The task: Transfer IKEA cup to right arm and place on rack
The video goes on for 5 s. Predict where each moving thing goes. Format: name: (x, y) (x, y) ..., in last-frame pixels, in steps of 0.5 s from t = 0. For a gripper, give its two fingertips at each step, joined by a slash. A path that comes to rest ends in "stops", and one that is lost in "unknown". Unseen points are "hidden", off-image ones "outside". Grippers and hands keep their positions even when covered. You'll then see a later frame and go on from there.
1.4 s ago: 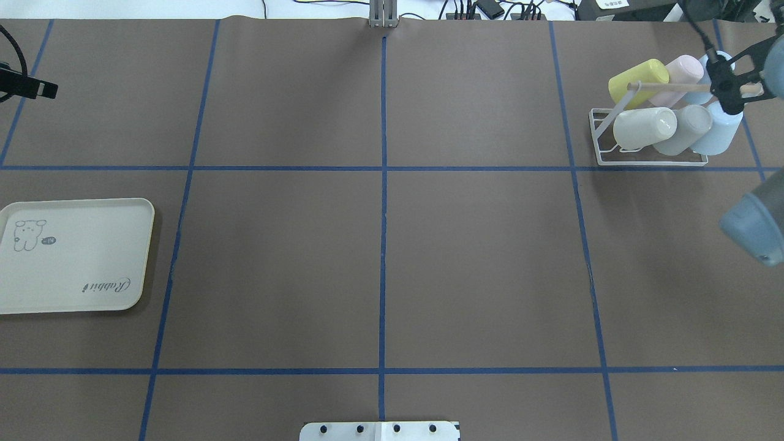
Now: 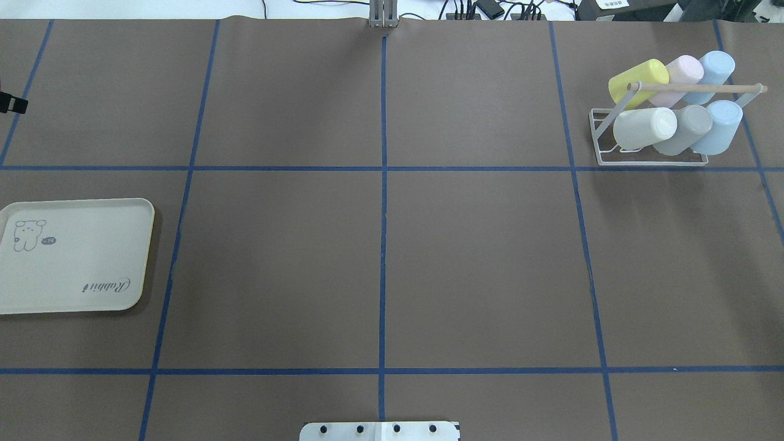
robot's left gripper: outside/(21, 106) outside outside outside outside stops

